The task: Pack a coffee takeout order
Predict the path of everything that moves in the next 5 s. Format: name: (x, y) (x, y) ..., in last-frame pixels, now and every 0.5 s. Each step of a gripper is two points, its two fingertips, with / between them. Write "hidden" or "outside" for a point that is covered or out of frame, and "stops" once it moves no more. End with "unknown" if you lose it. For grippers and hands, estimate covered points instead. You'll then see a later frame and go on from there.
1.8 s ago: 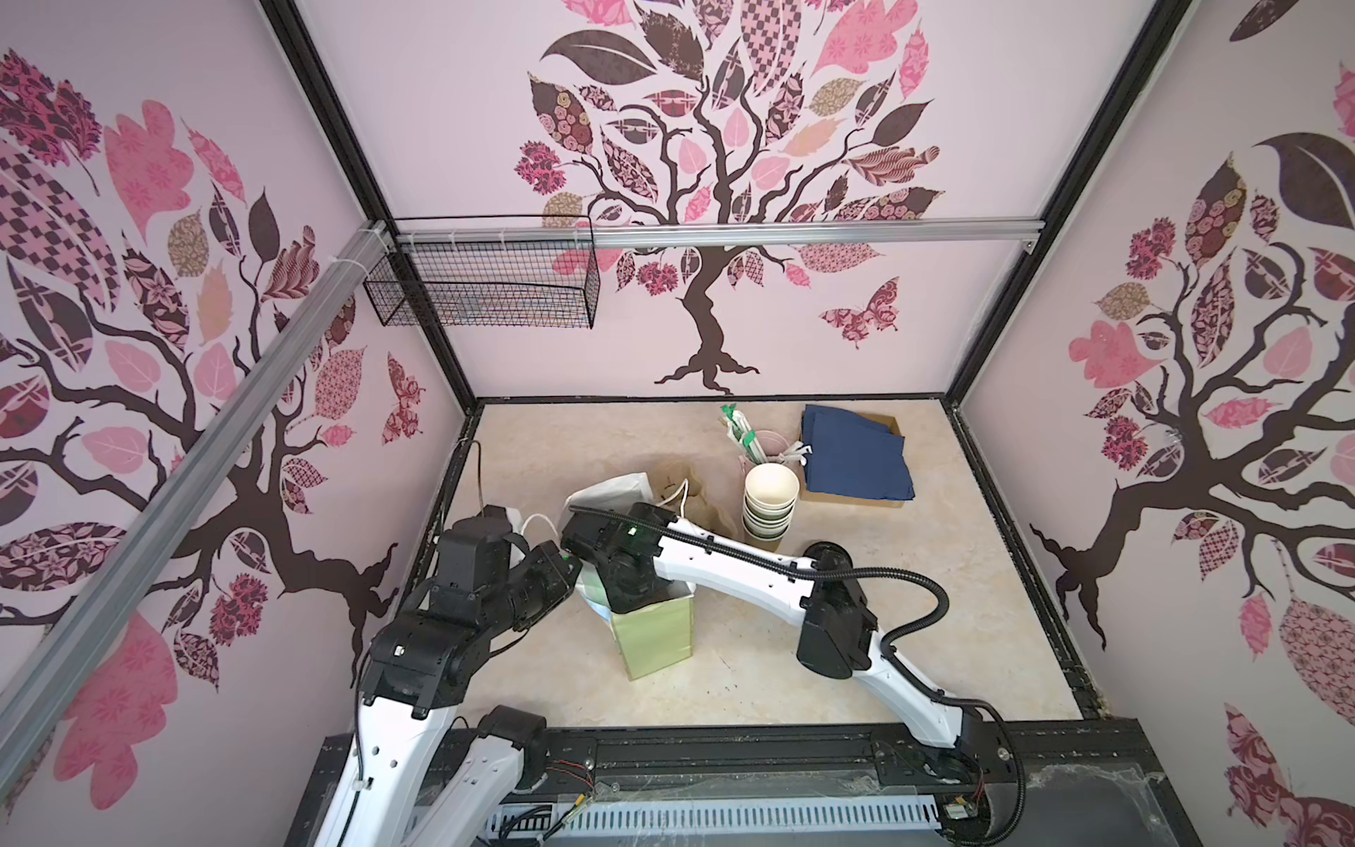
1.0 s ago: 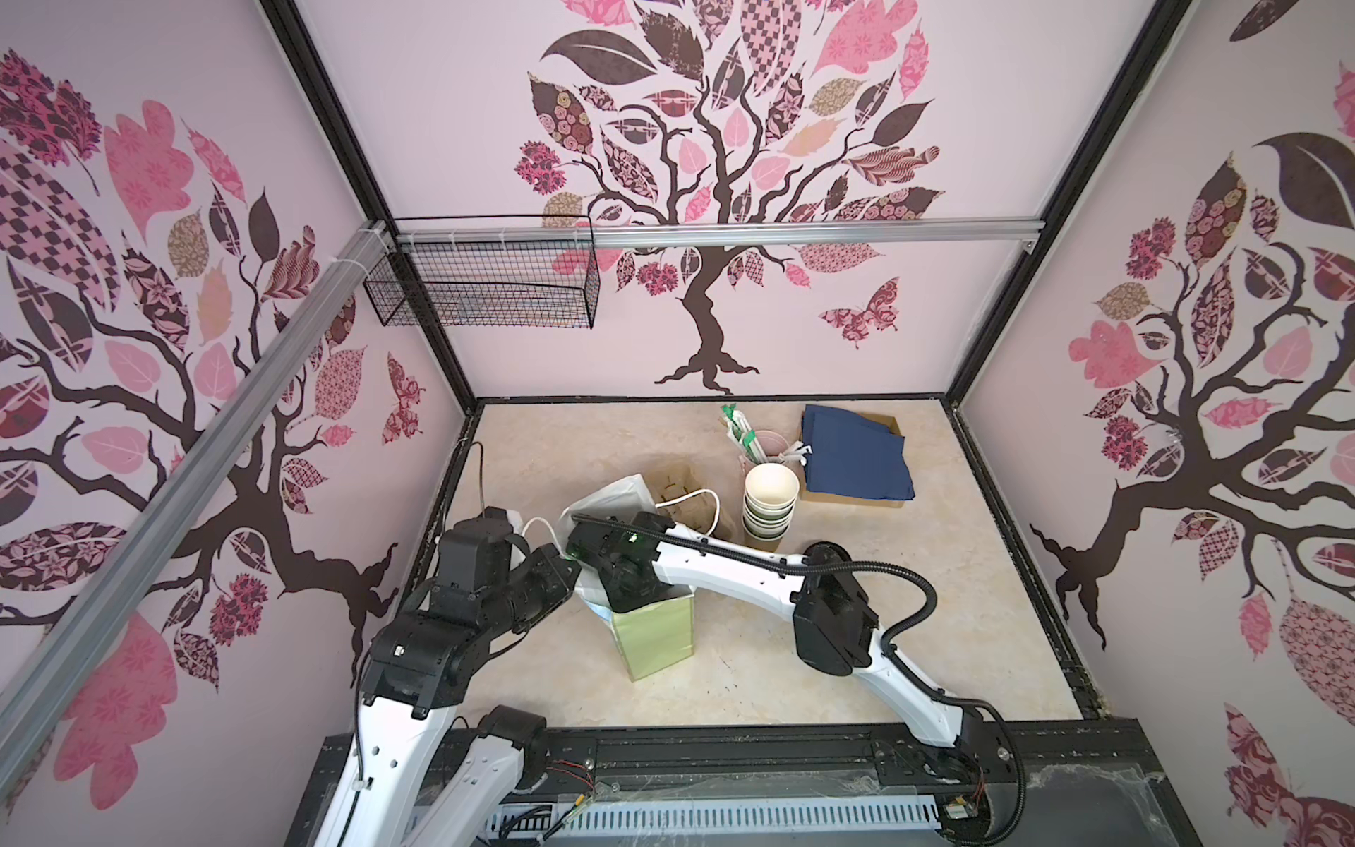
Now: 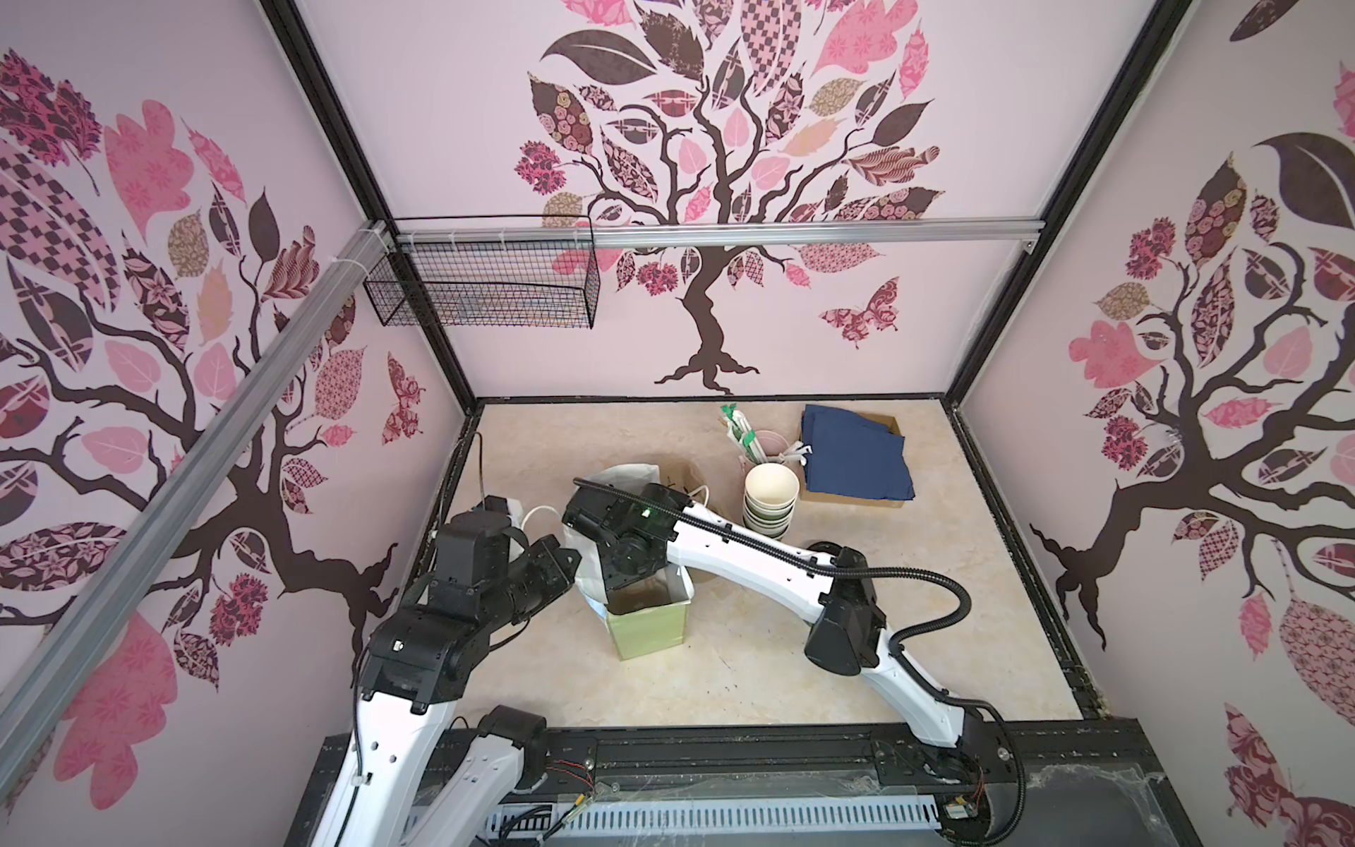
brown pulp cup carrier: (639, 593) hidden hidden (627, 595) (625, 595) (621, 589) (618, 569) (625, 558) (622, 561) (623, 555) (638, 555)
robot's right gripper: (616, 573)/(627, 568) (625, 565)/(634, 562) (624, 576)/(633, 572) (614, 568)/(624, 564) (586, 555)/(597, 550) (583, 511)/(605, 504) (661, 499)/(714, 483) (660, 538)/(712, 522) (664, 538)/(690, 531) (667, 541)/(668, 540) (660, 539)/(661, 538)

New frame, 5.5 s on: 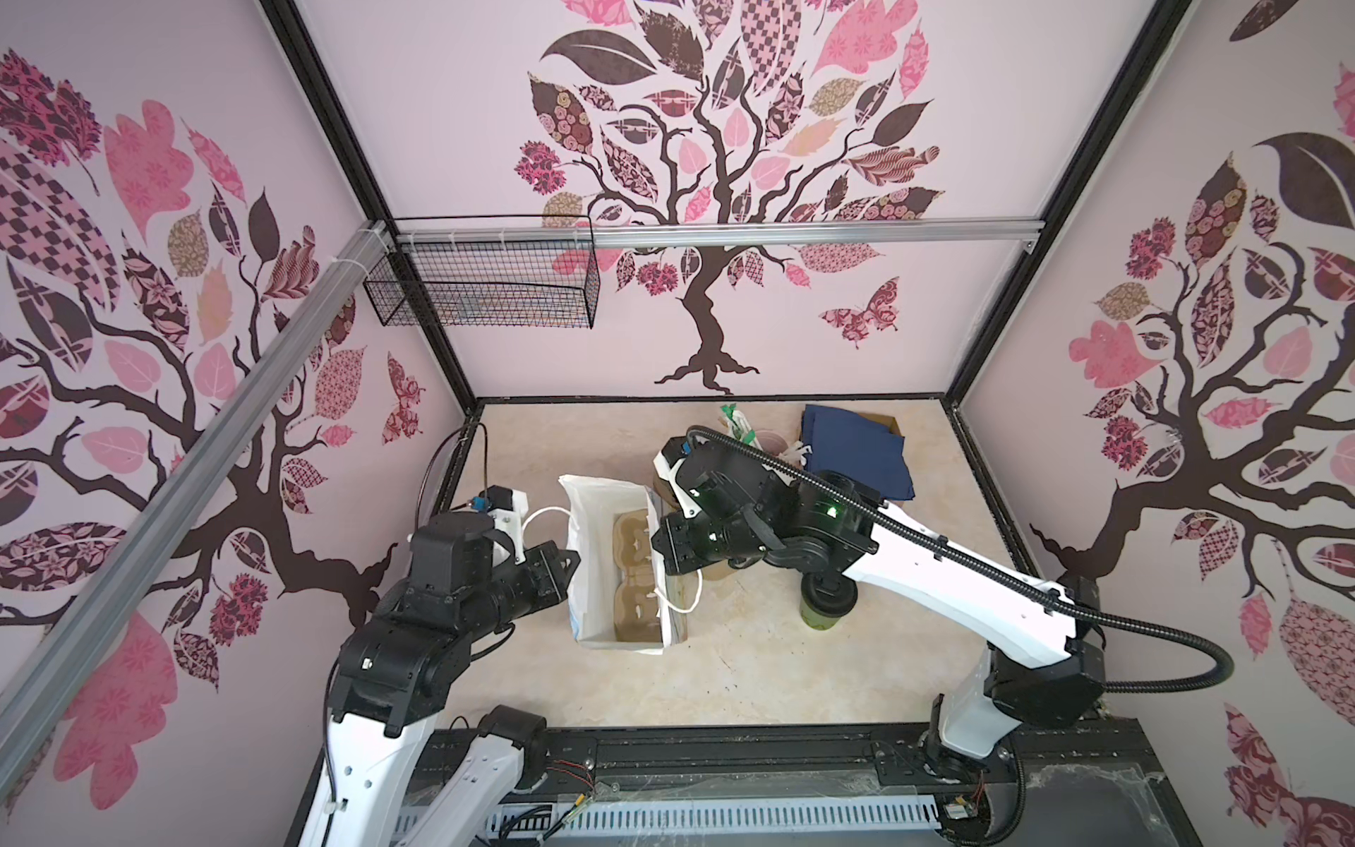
green and white paper bag: (622, 563) (620, 591) (625, 572) (626, 569) (627, 565) (628, 584) (630, 602) (635, 599) (639, 582) stops
brown pulp cup carrier: (641, 576) (629, 614) (646, 591) (645, 588) (644, 584) (639, 608) (635, 632) (633, 629) (646, 614) stops
robot's left gripper: (578, 559)/(579, 559) (573, 585)/(575, 584) (573, 595)/(591, 582) (563, 580)/(594, 559) (566, 572)/(586, 559) (576, 577)/(577, 577) (575, 599)/(577, 598) (579, 584)/(580, 583) (582, 577)/(590, 570) (550, 589)/(593, 556) (459, 567)/(517, 527)
robot's right gripper: (653, 543)/(655, 543) (659, 555)/(661, 555) (663, 545)/(665, 544) (662, 533)/(676, 529) (653, 526)/(673, 521) (653, 539)/(660, 537) (657, 553)/(667, 551) (636, 520)/(675, 514) (658, 498)/(703, 492) (674, 500)/(719, 494) (756, 501)/(806, 496)

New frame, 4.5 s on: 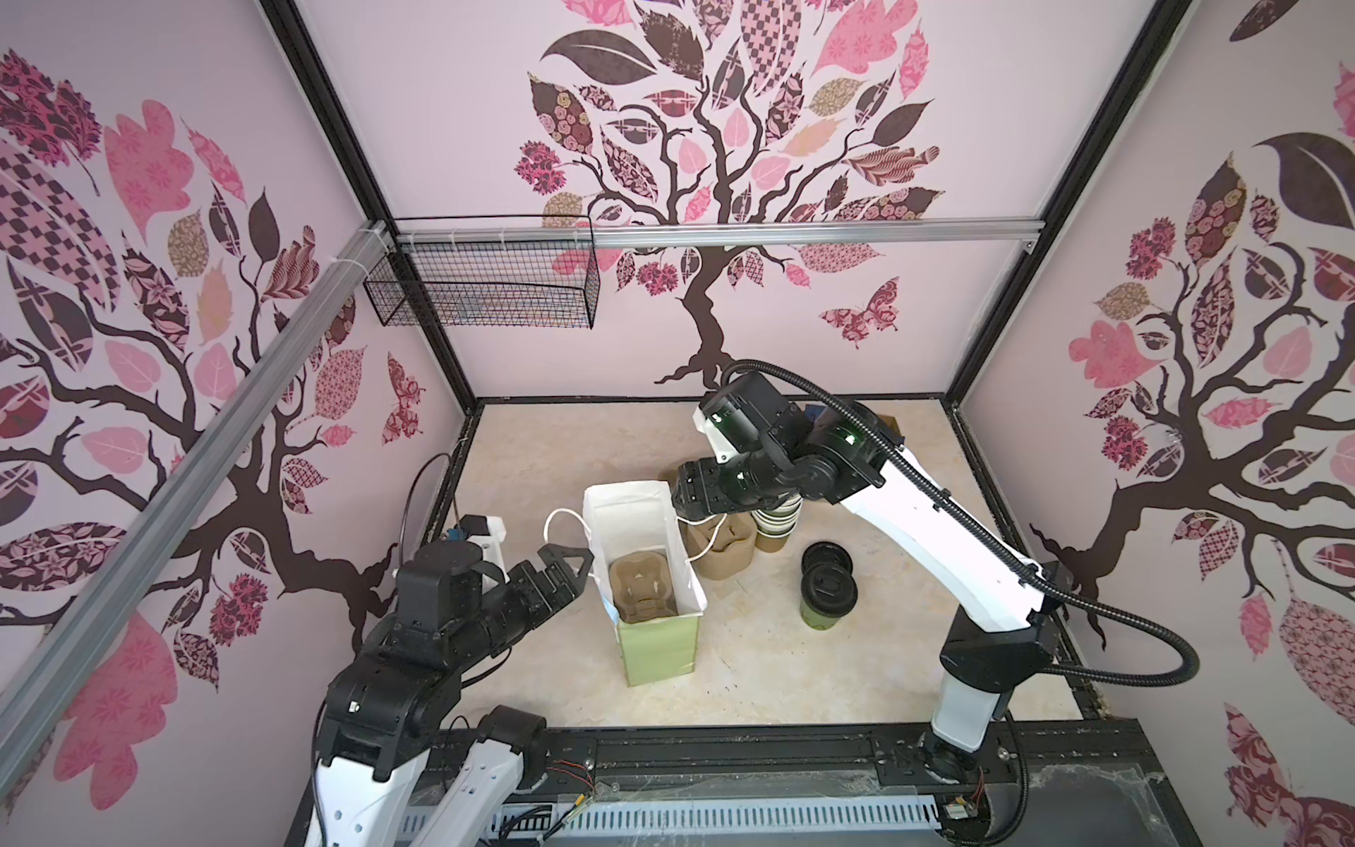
green coffee cup with black lid: (826, 599) (826, 599) (826, 599) (826, 599) (826, 599) (826, 599) (826, 599) (828, 599) (836, 593) (843, 564) (845, 544)
robot's left gripper: (550, 589)/(593, 556) (460, 567)/(517, 528) (444, 578)/(501, 534) (482, 510)/(544, 482) (490, 505)/(552, 481) (494, 505)/(555, 481) (498, 504)/(558, 480) (501, 502)/(562, 478) (516, 515)/(574, 489) (524, 521)/(582, 492) (546, 551)/(604, 523)
robot's right gripper: (674, 500)/(719, 494) (756, 501)/(805, 495) (824, 603)/(887, 602) (813, 595)/(874, 596) (809, 579)/(859, 581) (809, 585)/(856, 586) (809, 587)/(855, 588) (812, 588)/(854, 588) (819, 579)/(862, 579) (832, 544)/(878, 546) (837, 530)/(883, 533)

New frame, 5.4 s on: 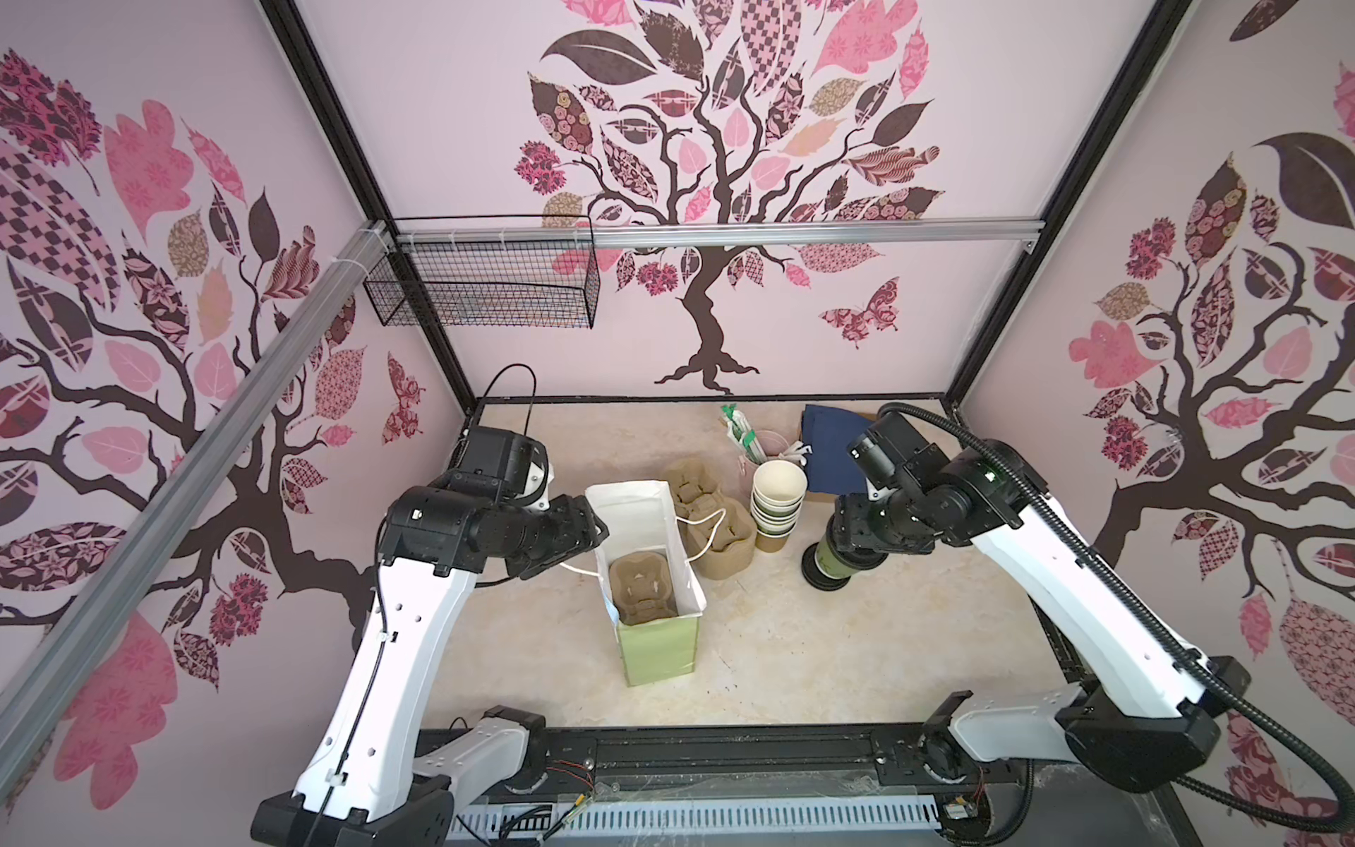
green coffee cup with black lid: (847, 548) (847, 543) (830, 517) (802, 477) (747, 472) (685, 490) (661, 536) (652, 562) (646, 583) (646, 600) hidden
robot's left gripper: (566, 551)/(605, 533) (585, 547)/(593, 543) (594, 545)/(595, 544) (596, 539)/(597, 538) (597, 541)/(598, 540) (596, 541)/(598, 540) (594, 548)/(595, 547) (593, 551)/(595, 550) (595, 555)/(596, 554) (595, 557)/(596, 557) (593, 567)/(594, 566)
robot's right gripper: (836, 533)/(883, 536) (837, 533)/(884, 536) (824, 506)/(870, 510) (800, 460)/(842, 465) (756, 450)/(795, 452) (688, 483)/(726, 479) (659, 532)/(701, 522) (643, 553)/(687, 541) (630, 578)/(675, 561) (625, 595)/(668, 577) (624, 623)/(666, 601)

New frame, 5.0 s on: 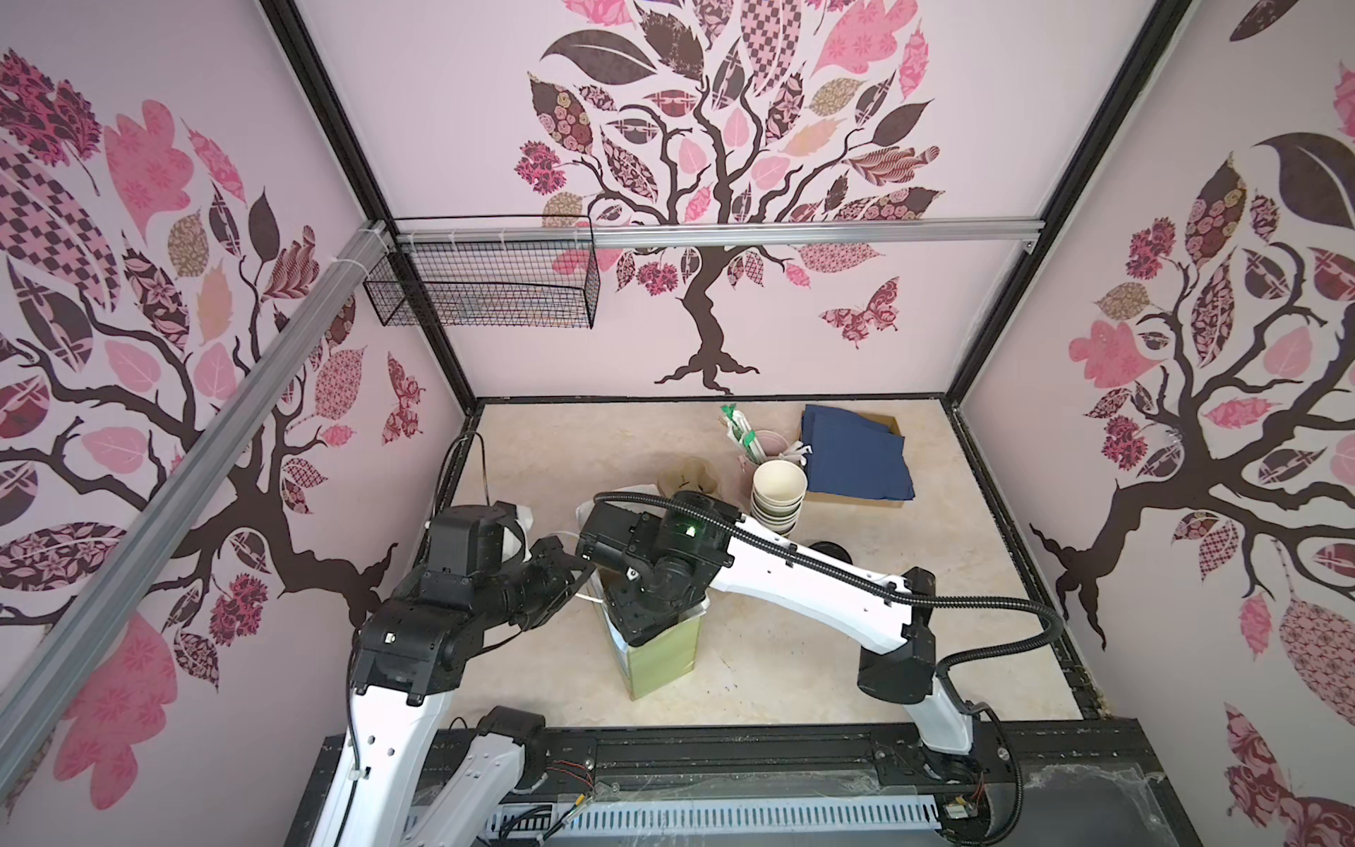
robot's left gripper: (593, 568)/(594, 567) (590, 573)/(591, 572) (589, 576)/(590, 575) (589, 579)/(590, 578) (586, 581)/(587, 580) (575, 593)/(587, 580) (568, 584)/(573, 578) (565, 586)/(565, 585) stops
robot's right gripper: (624, 624)/(666, 602) (629, 625)/(671, 603) (632, 632)/(671, 609) (633, 643)/(671, 619) (634, 648)/(671, 623) (637, 648)/(673, 624) (638, 649)/(674, 625) (639, 653)/(674, 627) (638, 653)/(671, 626) (615, 628)/(647, 603) (622, 639)/(654, 614)

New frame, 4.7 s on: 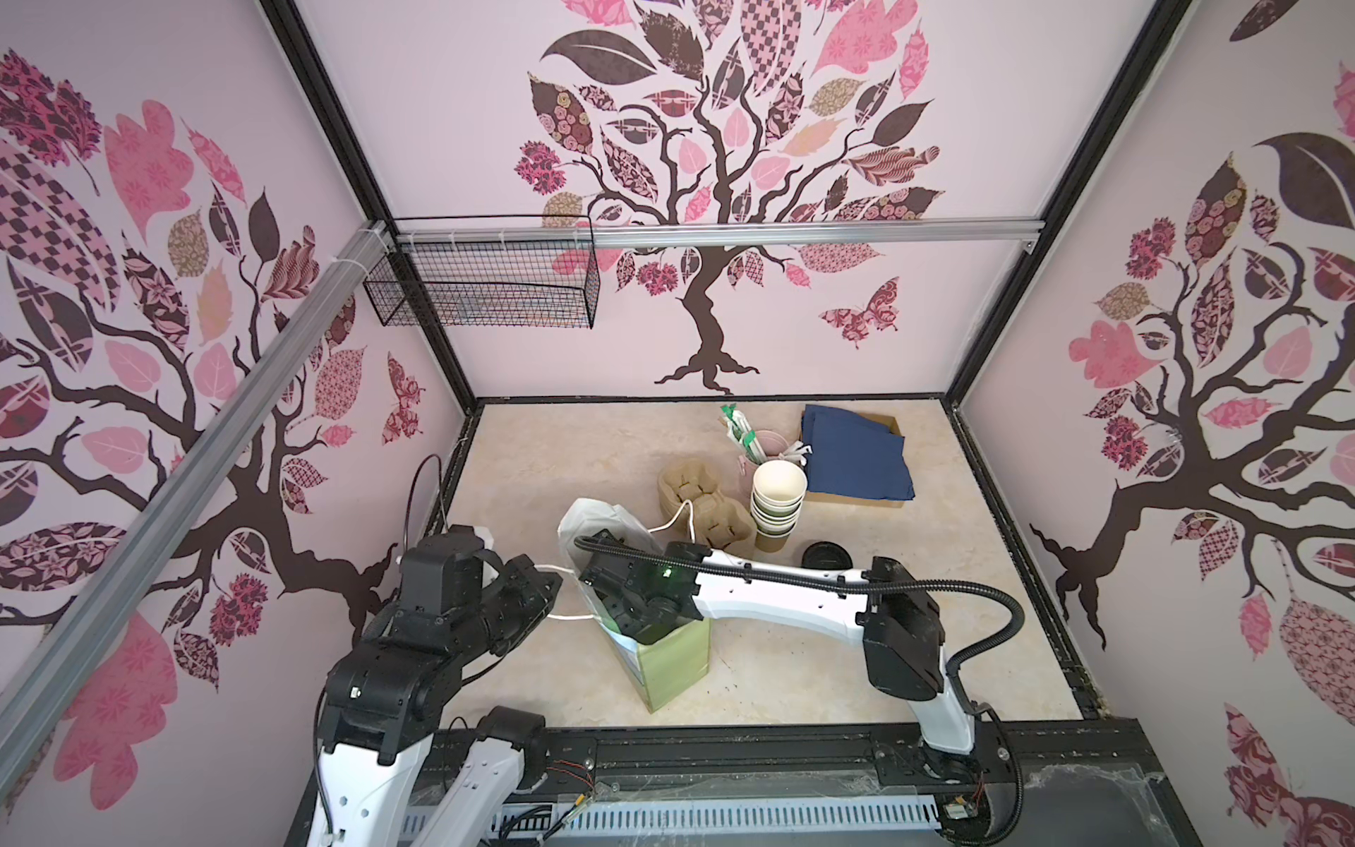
green and white paper bag: (639, 601) (648, 623) (654, 627) (650, 623) (645, 626) (630, 626) (623, 620) (620, 609) (616, 597) (611, 586) (607, 574)
brown pulp cup carrier: hidden hidden hidden hidden hidden (607, 653) (609, 645) (617, 627) (625, 610) (618, 599) (601, 579)
green coffee cup with black lid: hidden hidden hidden (669, 663) (639, 667) (624, 669) (625, 664) (632, 652) (639, 639) (625, 626) (611, 610)
robot's left gripper: (560, 580)/(561, 579) (559, 580)/(561, 579) (571, 576)/(571, 575) (571, 575)/(572, 575) (574, 566)/(575, 565) (575, 570)/(576, 569) (572, 575)/(573, 574) (543, 570)/(581, 543) (546, 580)/(576, 564) (555, 568)/(557, 567) (548, 568)/(550, 567)
robot's right gripper: (616, 628)/(649, 603) (624, 642)/(657, 617) (625, 649)/(664, 618) (641, 660)/(680, 626) (615, 620)/(666, 585) (609, 552)/(665, 529) (654, 580)/(696, 564) (655, 580)/(656, 579) (641, 564)/(642, 564) (633, 558)/(634, 558) (640, 545)/(641, 545)

